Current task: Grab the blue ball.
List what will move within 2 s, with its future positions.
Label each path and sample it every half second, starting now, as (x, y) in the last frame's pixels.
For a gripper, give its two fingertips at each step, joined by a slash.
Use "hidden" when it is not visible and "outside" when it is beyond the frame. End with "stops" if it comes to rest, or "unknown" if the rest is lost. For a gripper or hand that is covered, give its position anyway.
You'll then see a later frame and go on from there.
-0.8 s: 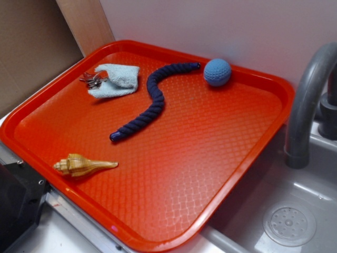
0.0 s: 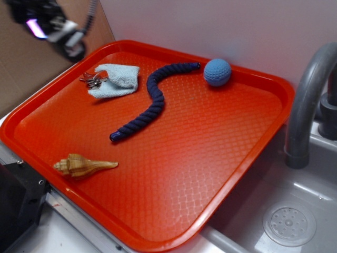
blue dimpled ball: (217, 73) (217, 73) (217, 73) (201, 67) (184, 61)
black robot gripper: (77, 59)/(53, 38) (141, 74)/(115, 53) (205, 89)/(176, 69) (211, 91)/(183, 72) (192, 88)/(164, 70)

